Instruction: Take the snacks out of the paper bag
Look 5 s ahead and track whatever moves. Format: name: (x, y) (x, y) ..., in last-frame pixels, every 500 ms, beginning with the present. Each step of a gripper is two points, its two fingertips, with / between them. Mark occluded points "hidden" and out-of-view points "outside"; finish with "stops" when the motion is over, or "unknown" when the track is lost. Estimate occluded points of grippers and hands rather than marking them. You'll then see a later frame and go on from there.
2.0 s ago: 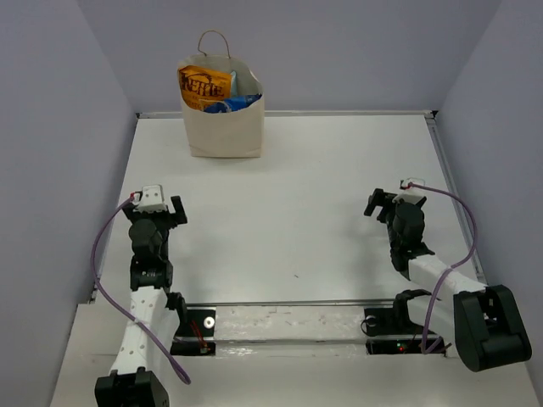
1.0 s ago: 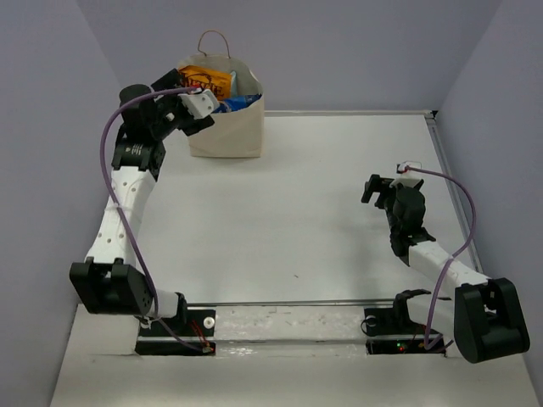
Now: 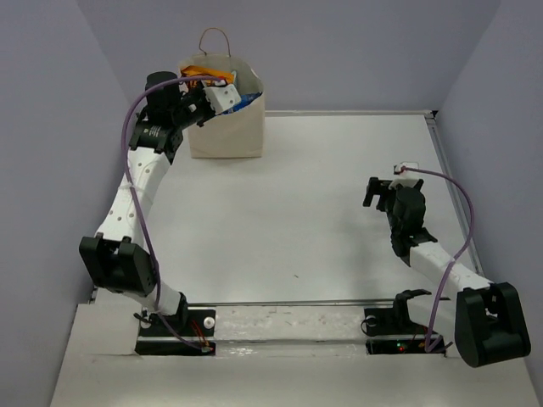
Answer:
paper bag: (224, 110) (221, 138) (221, 152) stops
orange Kettle chips bag: (208, 96) (204, 129) (201, 143) (200, 141) (207, 111) (296, 33) (373, 80) (325, 134) (344, 154) stops
blue Kettle chips bag: (233, 109) (231, 145) (229, 162) (229, 162) (229, 158) (224, 152) (216, 165) stops
light blue snack pouch: (221, 94) (215, 125) (210, 139) hidden (209, 139) (208, 138) stops
robot's left gripper: (219, 96)/(220, 96) (218, 146)/(219, 146) (214, 164)/(215, 165) (213, 169)/(214, 170) (209, 168)/(209, 169) (208, 166)/(209, 167) (209, 164)/(209, 165) (209, 164)/(209, 165) (208, 166)/(209, 167) (206, 178)/(206, 179) (206, 178)/(206, 178)
robot's right gripper: (369, 184)/(398, 186) (309, 121)/(331, 107) (220, 131)/(238, 116) (211, 133)/(212, 133) (213, 92)/(213, 92) outside (373, 51)/(373, 51) (359, 140)/(359, 140) (376, 154)/(392, 175) (247, 74)/(273, 59) (216, 136)/(236, 129)

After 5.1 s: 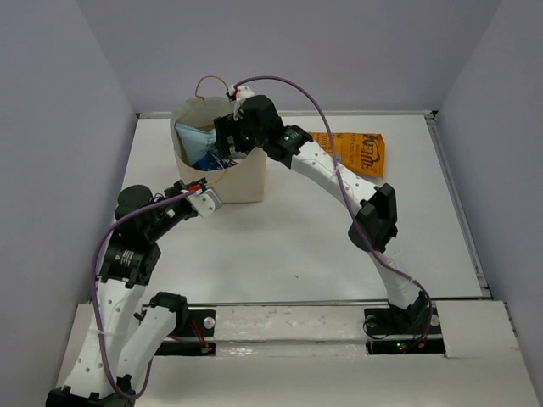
blue Kettle chips bag: (214, 168) (216, 172) (215, 163) (202, 97) (272, 49) (337, 86) (343, 172) (362, 176) (398, 188) (401, 203) (402, 203)
dark purple snack bag: (232, 164) (232, 170) hidden (217, 125) (279, 92) (339, 131) (332, 196) stops
brown snack bag: (210, 145) (209, 148) (209, 147) hidden (216, 149) (214, 160) (214, 161) (214, 161) (214, 161) (214, 162) (213, 168)
robot's left gripper: (207, 179)/(207, 179) (207, 180)/(207, 180) (205, 179)/(206, 179) (201, 174)/(201, 175) (198, 169)/(198, 170) (198, 166)/(198, 166) (198, 165)/(199, 166) (199, 165)/(199, 166) (199, 167)/(199, 167) (198, 167)/(198, 167) (199, 179)/(199, 179)
robot's right gripper: (215, 145)/(238, 134) (218, 186)/(235, 169) (225, 172)/(225, 172) (210, 108)/(210, 108) (278, 58)/(279, 58) (345, 94)/(345, 94) (348, 176)/(348, 177) (370, 169)/(370, 169) (393, 194)/(398, 210) (440, 160)/(451, 189) (246, 125)/(273, 111)

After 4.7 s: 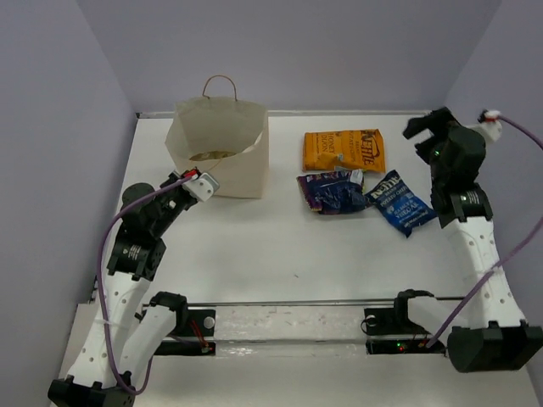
paper bag: (219, 148) (217, 154) (216, 163) (214, 168) (211, 168) (197, 156) (169, 147) (180, 170) (184, 170) (199, 173) (203, 179)
brown snack bag: (214, 163) (213, 171) (210, 179) (212, 178) (206, 168) (201, 127) (229, 72) (271, 131) (278, 164) (278, 170) (278, 170)
light blue snack pouch: hidden hidden (212, 190) (215, 192) (217, 186) (218, 152) (241, 99) (279, 154) (282, 182) (279, 186) (279, 187)
robot's left gripper: (197, 168)/(198, 169) (203, 190)/(203, 191) (208, 219)/(208, 219) (208, 221)/(209, 221) (208, 215)/(208, 215) (195, 182)/(195, 183) (183, 161)/(183, 161) (185, 145)/(185, 146) (193, 152)/(194, 153) (200, 154)/(200, 155) (186, 152)/(215, 179)
robot's right gripper: (413, 119)/(434, 141) (214, 147)/(234, 126) (205, 174)/(225, 159) (212, 185)/(235, 170) (226, 174)/(227, 173) (204, 138)/(205, 136) (246, 87)/(248, 86) (305, 128)/(309, 127) (287, 171)/(290, 171) (274, 173)/(301, 168) (268, 159)/(295, 148)

